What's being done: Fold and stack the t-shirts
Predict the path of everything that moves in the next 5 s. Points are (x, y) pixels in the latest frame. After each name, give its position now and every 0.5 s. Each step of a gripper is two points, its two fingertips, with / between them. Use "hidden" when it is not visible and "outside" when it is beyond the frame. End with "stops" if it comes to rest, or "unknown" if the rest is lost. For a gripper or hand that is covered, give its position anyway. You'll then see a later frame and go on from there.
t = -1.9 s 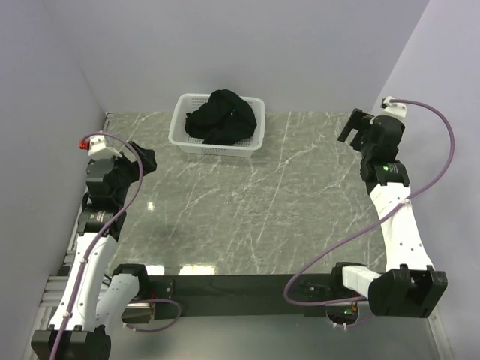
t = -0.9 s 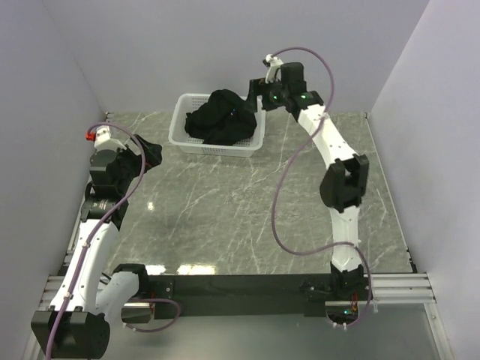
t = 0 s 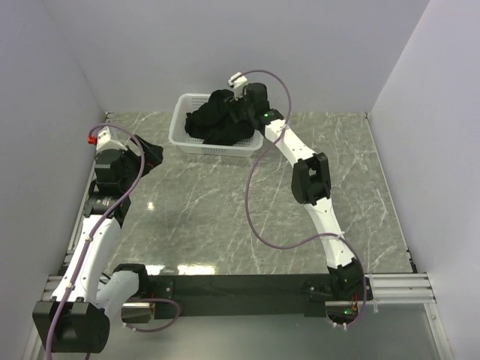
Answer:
black t-shirt: (221, 119) (221, 119) (245, 97) (286, 87) (279, 150) (240, 213) stops
white perforated basket: (217, 125) (217, 125) (217, 125) (217, 125) (217, 125) (217, 125) (217, 125) (217, 125) (218, 125) (210, 127) (168, 147)
robot's left gripper: (141, 160)/(161, 147) (141, 161)/(161, 148) (138, 158)/(159, 146) (138, 157)/(159, 146) (136, 157)/(158, 147) (141, 158)/(162, 148) (151, 145)/(170, 133) (158, 133)/(176, 125) (169, 128)/(183, 125) (175, 134)/(178, 133) (135, 167)/(138, 165)
robot's right gripper: (231, 112)/(244, 103) (239, 105)/(239, 105) (249, 45)/(249, 45) outside (277, 92)/(279, 90) (261, 160)/(275, 137) (276, 164)/(292, 148) (279, 158)/(296, 145) (284, 156)/(300, 145) (288, 155)/(305, 145) (288, 157)/(305, 147)

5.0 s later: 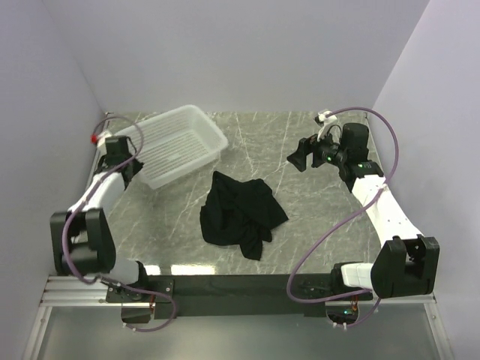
black t-shirt: (240, 213) (240, 213) (240, 213) (240, 213) (240, 213) (240, 213) (240, 213) (236, 209) (223, 191) (221, 197) (221, 197)
white perforated basket: (170, 147) (134, 145) (115, 137) stops
robot's left gripper: (134, 167)/(137, 165) (124, 184)/(124, 180) (120, 176)/(120, 165) (117, 178)/(125, 154) (172, 171)/(194, 168) (227, 185)/(245, 194) (238, 199)/(251, 202) (239, 172)/(239, 172) (182, 131)/(190, 124) (164, 133)/(183, 123) (163, 180)/(182, 170)
robot's right gripper: (288, 157)/(305, 147) (288, 156)/(305, 146) (291, 156)/(307, 146) (282, 193)/(287, 174) (280, 204)/(287, 186) (290, 202)/(301, 186) (293, 202)/(305, 187) (294, 203)/(306, 187) (291, 201)/(303, 186) (269, 201)/(276, 184) (250, 195)/(260, 182)

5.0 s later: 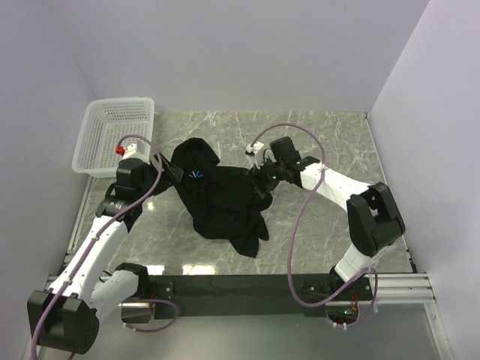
black t-shirt: (221, 197) (221, 197) (228, 191) (250, 182) (251, 183) (251, 183) (251, 185) (251, 186) (250, 189) (253, 197) (253, 197)
robot's left gripper: (163, 181)/(181, 171) (164, 184)/(182, 174) (164, 185)/(182, 174) (167, 185)/(184, 174) (198, 205)/(213, 197) (211, 214)/(226, 207) (219, 213)/(220, 213) (194, 207)/(194, 207) (182, 200)/(182, 200) (167, 209)/(190, 198) (179, 231)/(194, 222)
robot's right gripper: (249, 194)/(259, 182) (245, 188)/(250, 186) (269, 155)/(269, 155) (274, 130)/(294, 126) (288, 194)/(299, 182) (296, 204)/(307, 194) (302, 201)/(302, 201) (326, 192)/(326, 192) (352, 207)/(352, 207) (345, 212)/(355, 206) (307, 213)/(312, 204)

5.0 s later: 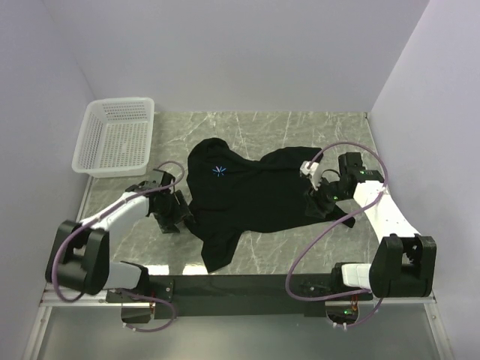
black t-shirt: (253, 197) (252, 197) (250, 200) (249, 202) (249, 202) (249, 202) (249, 197) (248, 192) stops
robot's left gripper: (179, 231)/(194, 221) (186, 225)/(186, 225) (169, 230)/(178, 222) (177, 170)/(195, 163) (188, 161)/(203, 157) (188, 149)/(202, 146) (197, 151)/(197, 151) (183, 146)/(183, 146) (180, 133)/(182, 132) (174, 131)/(188, 124) (169, 149)/(183, 142)
robot's right gripper: (306, 213)/(311, 203) (304, 205)/(310, 196) (307, 171)/(317, 164) (303, 167)/(309, 158) (295, 175)/(298, 168) (296, 171)/(296, 170) (294, 160)/(294, 160) (297, 122)/(297, 122) (289, 116)/(303, 106) (299, 137)/(310, 126) (298, 150)/(304, 143)

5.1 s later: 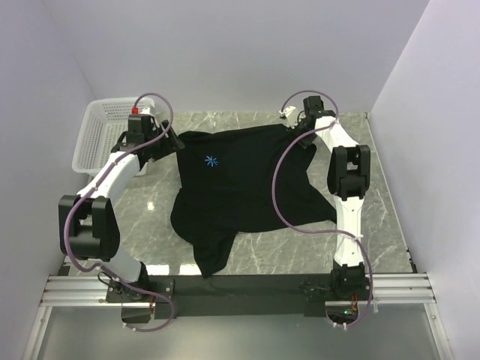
black t-shirt: (246, 189) (247, 188) (251, 188) (251, 188) (251, 188) (251, 188) (252, 189) (259, 192) (271, 197) stops
robot's left gripper: (169, 152)/(183, 145) (168, 161)/(183, 153) (174, 165)/(188, 158) (181, 176)/(196, 170) (173, 192)/(191, 186) (166, 191)/(185, 182) (165, 196)/(184, 187) (165, 197)/(183, 187) (173, 198)/(190, 188) (193, 167)/(206, 161) (198, 160)/(198, 160)
robot's right gripper: (300, 147)/(304, 143) (316, 131)/(316, 131) (326, 136)/(337, 134) (314, 154)/(324, 149) (329, 206)/(339, 203) (330, 209)/(338, 207) (326, 204)/(329, 203) (356, 218)/(356, 218) (359, 211)/(369, 211) (346, 196)/(356, 195) (345, 189)/(354, 188)

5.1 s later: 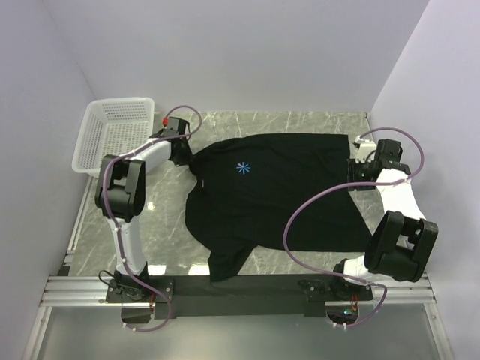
black t-shirt: (272, 200) (269, 200) (266, 200) (263, 200) (263, 200) (262, 199) stops
robot's left gripper: (190, 163)/(190, 163) (179, 172)/(179, 172) (169, 188)/(187, 182) (181, 154)/(191, 148) (189, 165)/(197, 162) (189, 159)/(189, 159) (174, 134)/(174, 134) (169, 145)/(171, 144) (166, 135)/(179, 131) (172, 154)/(182, 150) (181, 149)/(181, 149)
robot's right gripper: (345, 187)/(354, 187) (338, 181)/(347, 180) (289, 168)/(293, 160) (274, 159)/(277, 151) (285, 163)/(290, 157) (292, 161)/(298, 156) (299, 161)/(305, 156) (310, 151)/(318, 147) (311, 143)/(319, 139) stops

